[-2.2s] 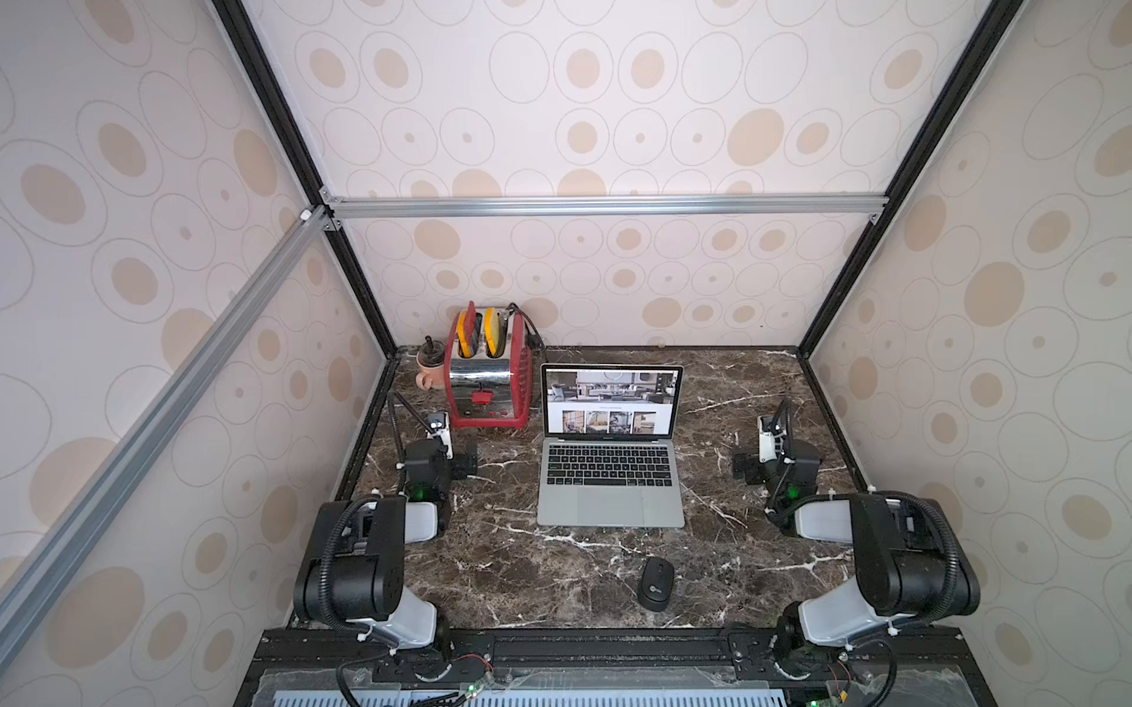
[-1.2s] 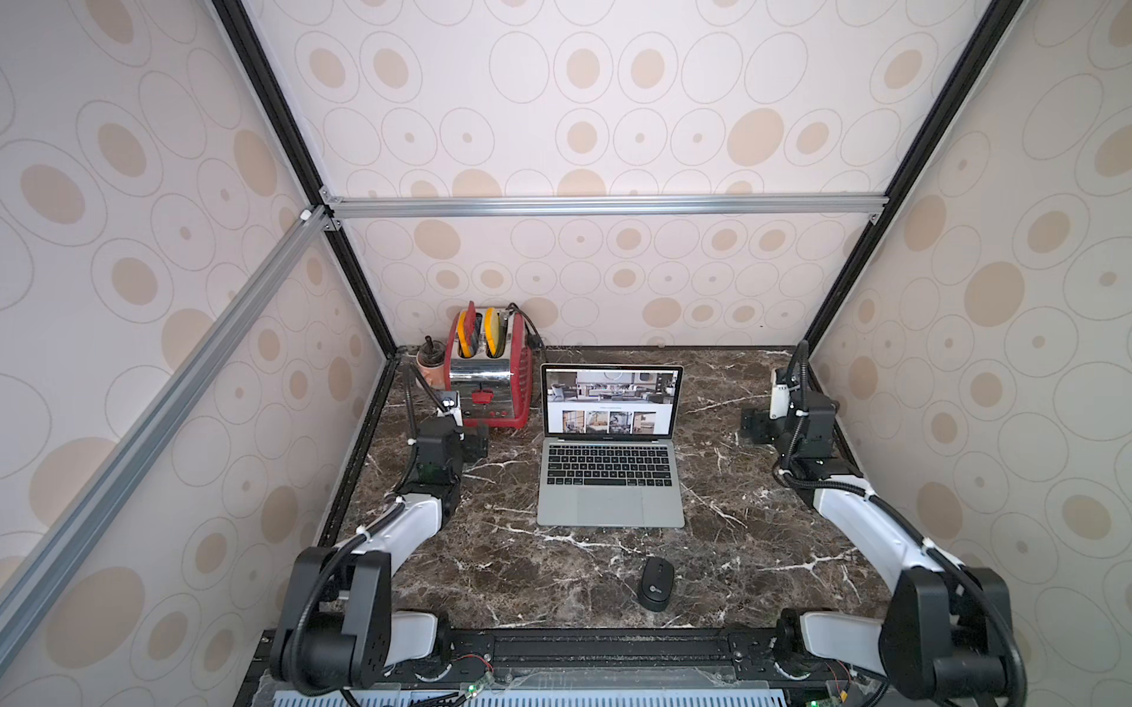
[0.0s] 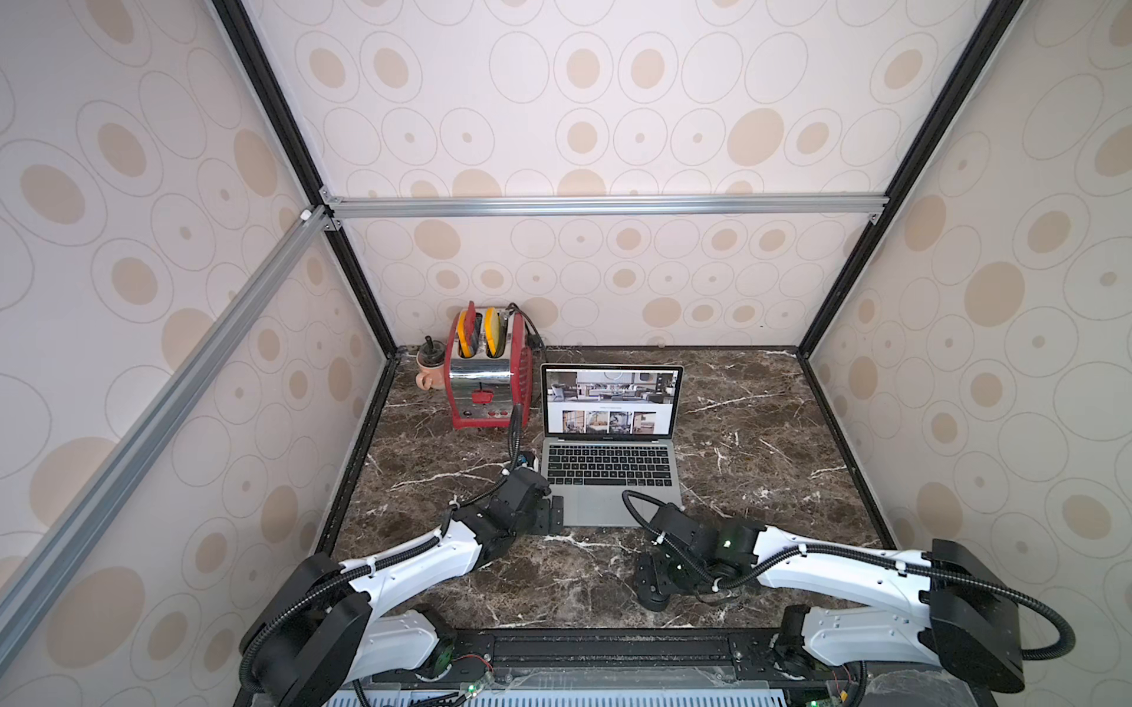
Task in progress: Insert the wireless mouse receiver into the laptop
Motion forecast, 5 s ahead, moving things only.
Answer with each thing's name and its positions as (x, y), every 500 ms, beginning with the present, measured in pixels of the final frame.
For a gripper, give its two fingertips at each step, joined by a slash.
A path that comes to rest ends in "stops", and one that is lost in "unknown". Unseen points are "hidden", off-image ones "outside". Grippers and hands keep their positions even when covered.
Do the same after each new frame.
black wireless mouse: (656, 583) (646, 583) (643, 583) (629, 567) (620, 514) (613, 486) (608, 484) (603, 483) (598, 481) (555, 490) (548, 491)
robot's left gripper: (520, 505)/(561, 505) (521, 508)/(563, 508) (524, 510)/(565, 510) (547, 499)/(584, 498) (592, 472)/(607, 473) (604, 472)/(610, 474) (604, 473)/(610, 476) (604, 476)/(609, 479) (594, 473)/(604, 470) (541, 500)/(550, 476) (538, 503)/(544, 476)
robot's right gripper: (634, 581)/(679, 586) (612, 587)/(656, 580) (631, 598)/(661, 586) (622, 572)/(644, 566) (618, 505)/(622, 502) (614, 497)/(612, 492) (607, 496)/(603, 492) (605, 497)/(601, 493) (606, 493)/(603, 487) (593, 496)/(611, 483) (560, 495)/(582, 484)

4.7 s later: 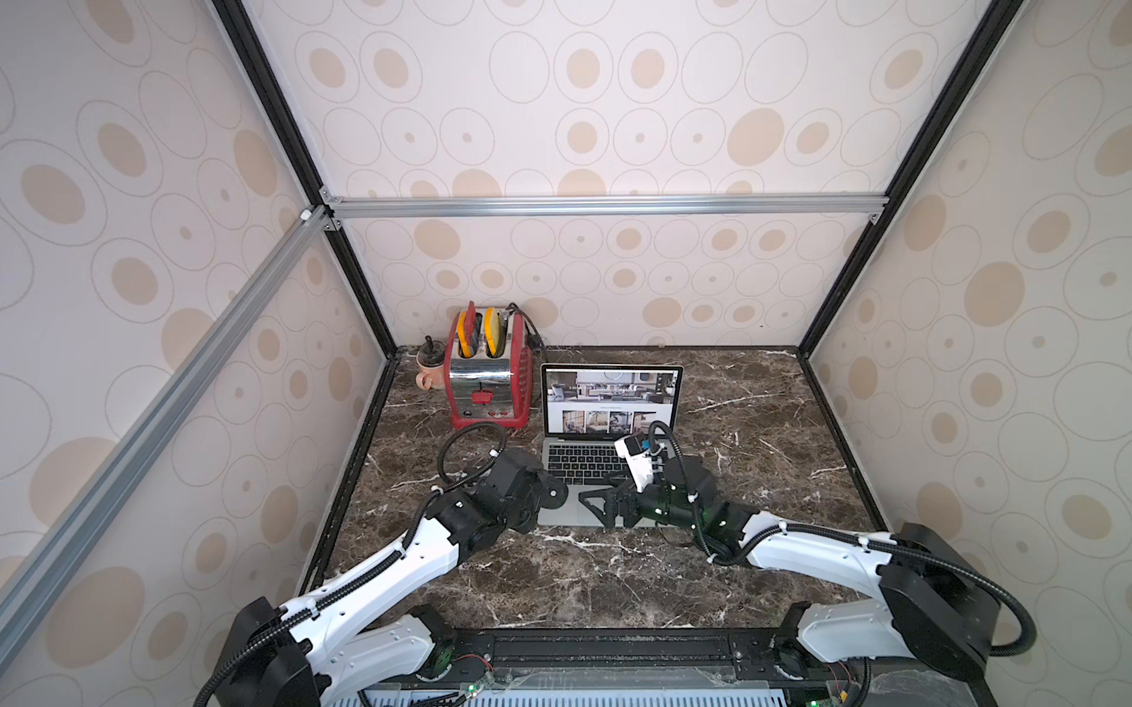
robot's right gripper: (580, 495)/(603, 483) (546, 494)/(568, 484) (540, 497)/(560, 489) (540, 497)/(554, 490) (538, 495)/(547, 490) (533, 496)/(546, 487) (533, 496)/(543, 490) (533, 497)/(542, 491) (533, 500)/(542, 493) stops

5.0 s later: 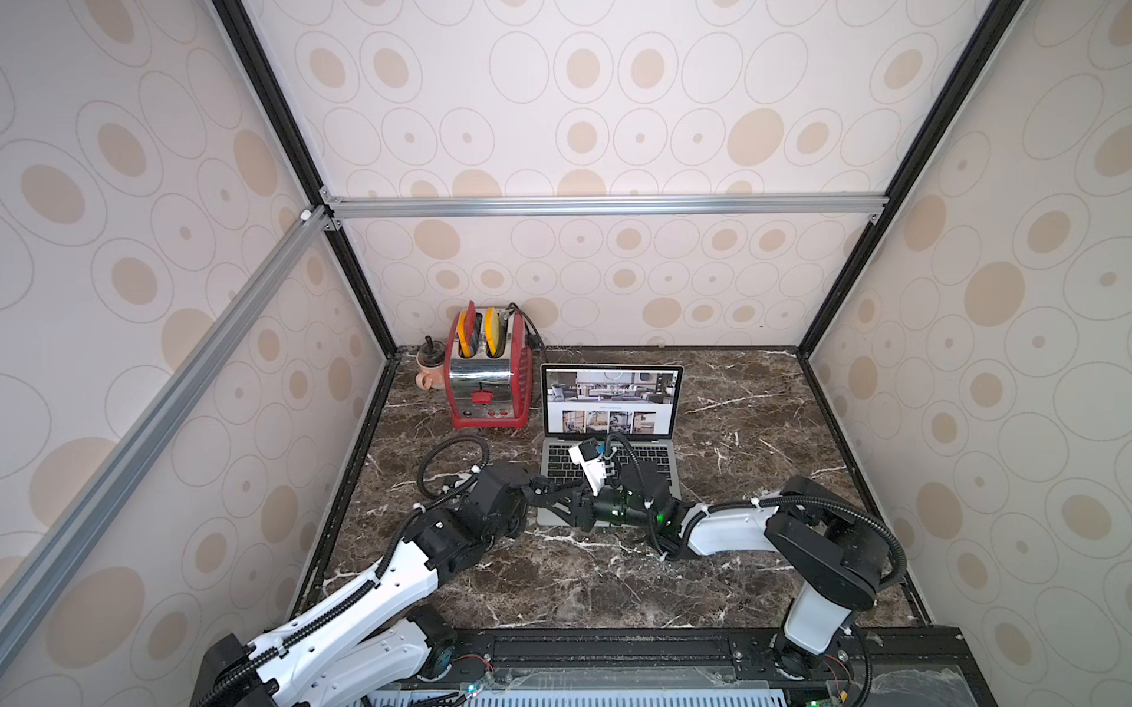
black wireless mouse: (538, 491) (540, 493) (541, 495) (541, 495) (536, 497) (521, 500) (501, 508) (478, 518) stops
black mouse battery cover: (545, 495) (547, 497) (548, 498) (548, 498) (542, 516) (527, 568) (524, 578) (524, 578) (522, 581) (502, 574) (491, 573)
robot's left gripper: (525, 500)/(528, 473) (525, 501)/(528, 474) (528, 503)/(531, 476) (528, 503)/(531, 476) (518, 505)/(522, 478) (509, 507)/(513, 480) (474, 519)/(478, 492) (471, 529)/(476, 502) stops
robot's right gripper: (542, 501)/(546, 497) (542, 502)/(547, 499) (548, 506)/(552, 502) (548, 506)/(552, 503) (545, 509)/(550, 505) (554, 506)/(557, 503) (542, 567)/(548, 554) (525, 596)/(530, 572) (521, 602)/(525, 575) (524, 600)/(526, 584) (522, 586)/(522, 585)

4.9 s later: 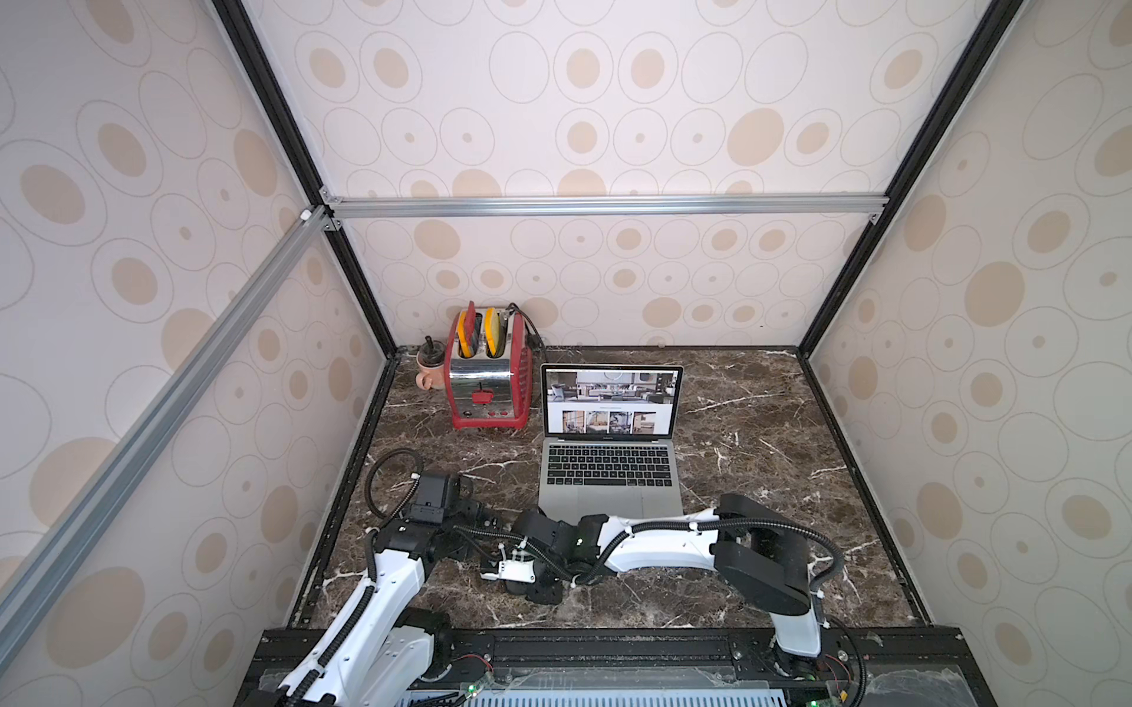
black wireless mouse: (474, 520) (470, 520) (447, 521) (433, 520) (431, 519) (432, 518) stops
robot's left gripper: (473, 534)/(479, 507) (470, 534)/(475, 507) (442, 533)/(446, 505) (422, 536)/(426, 508) (424, 535)/(429, 506) (425, 531)/(431, 503) stops
robot's right gripper: (522, 588)/(522, 588) (535, 592)/(535, 592) (477, 575)/(480, 557) (466, 590)/(469, 565) (482, 592)/(484, 575) (512, 579)/(514, 572) (527, 577)/(527, 574) (527, 594)/(528, 565) (535, 589)/(531, 564) (536, 586)/(533, 565) (549, 588)/(548, 577)

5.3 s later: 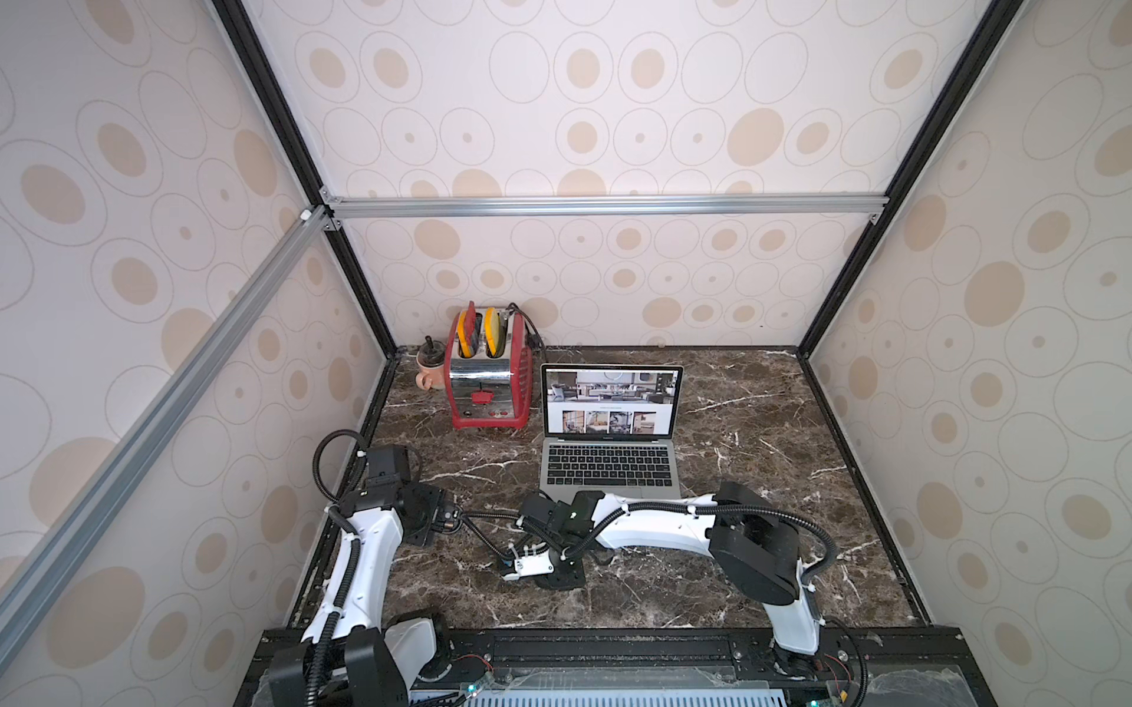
black wireless mouse: (440, 518) (442, 514) (446, 511) (461, 506) (478, 500) (483, 498) (507, 482) (548, 449) (554, 433) stops
robot's left gripper: (432, 528)/(439, 500) (432, 525)/(439, 498) (434, 523)/(440, 496) (459, 512)/(468, 486) (470, 506)/(480, 481) (473, 504)/(483, 478) (510, 490)/(519, 466) (548, 451)/(550, 427) (552, 439)/(551, 419) stops
robot's right gripper: (552, 585)/(552, 578) (559, 579)/(559, 576) (583, 547)/(583, 547) (721, 504)/(721, 504) (739, 515)/(739, 515) (717, 512)/(738, 510) (661, 481)/(682, 490) (595, 430)/(607, 456) (568, 417)/(573, 448) (558, 421)/(562, 450) (555, 415)/(557, 439)

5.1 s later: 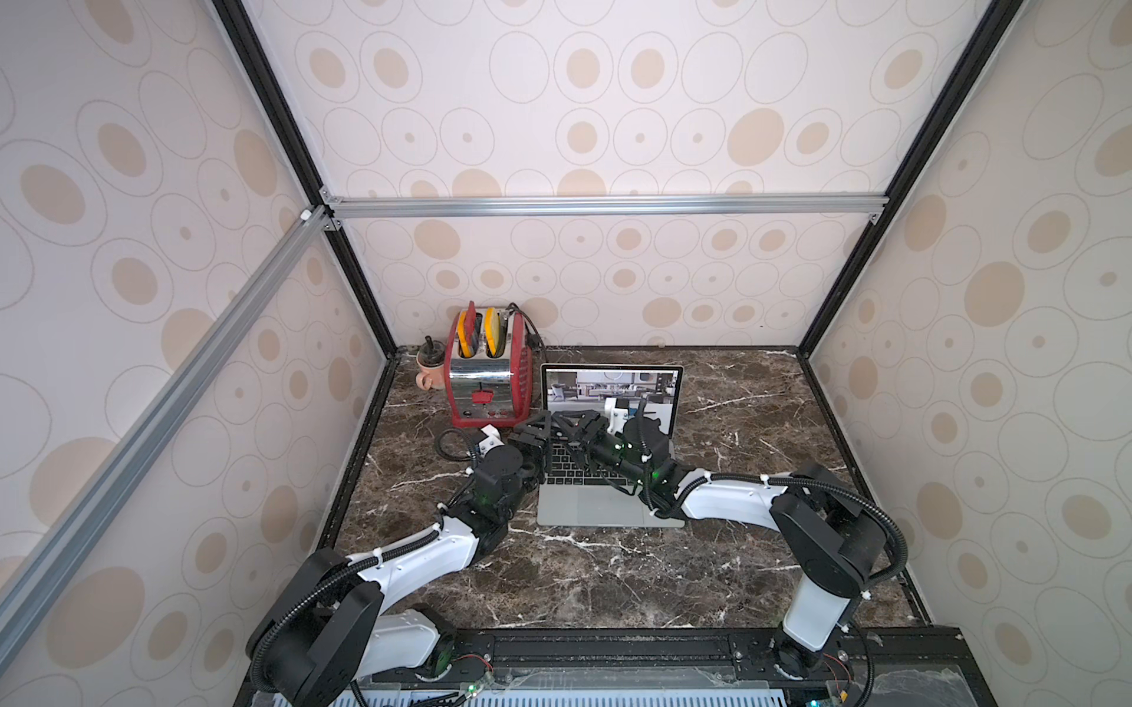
black wireless mouse: (552, 428) (526, 427) (501, 426) (567, 452) (598, 479) (599, 480) (589, 478) (583, 479) (582, 477) (582, 467) (582, 458)
robot's left gripper: (552, 435)/(549, 415) (551, 446)/(547, 416) (515, 434)/(527, 407) (574, 466)/(582, 467) (601, 478)/(602, 487) (601, 479)/(603, 490) (600, 467)/(601, 483) (597, 473)/(597, 486) (595, 473)/(597, 485) (589, 458)/(597, 472) (577, 459)/(585, 483)
robot's right gripper: (555, 417)/(557, 438) (561, 422)/(565, 442) (592, 428)/(604, 435) (610, 454)/(618, 453) (601, 463)/(606, 460) (595, 464)/(600, 461) (588, 458)/(591, 453) (582, 461)/(583, 456) (582, 461)/(584, 455) (604, 447)/(610, 436) (617, 448)/(624, 437)

